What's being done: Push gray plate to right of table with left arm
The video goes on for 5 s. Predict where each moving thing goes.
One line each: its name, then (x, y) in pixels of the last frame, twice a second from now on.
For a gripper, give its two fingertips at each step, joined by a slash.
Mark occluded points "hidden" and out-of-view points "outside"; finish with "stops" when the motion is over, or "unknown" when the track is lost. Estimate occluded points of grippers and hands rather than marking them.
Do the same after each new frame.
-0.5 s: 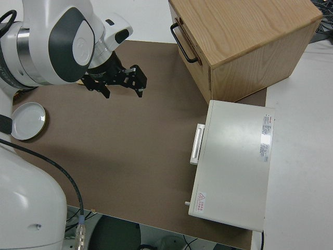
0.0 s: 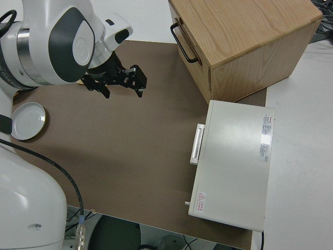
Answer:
gray plate: (28, 121) (28, 121) (28, 121) (28, 121) (28, 121) (28, 121) (28, 121) (29, 122) (32, 126) (49, 133) (74, 138)
left gripper: outside outside outside outside (8, 124)/(8, 119) (10, 124)/(10, 121) (13, 125)/(12, 123) (15, 127)/(15, 124) (18, 127)/(18, 124) (34, 133)/(34, 130) (56, 140)/(57, 138)

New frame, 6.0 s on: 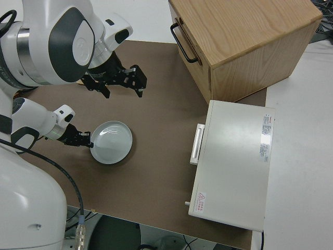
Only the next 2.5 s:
left gripper: (92, 147)/(93, 144) (84, 139)/(85, 136) (77, 131)/(78, 128) (72, 126)/(73, 122) outside outside

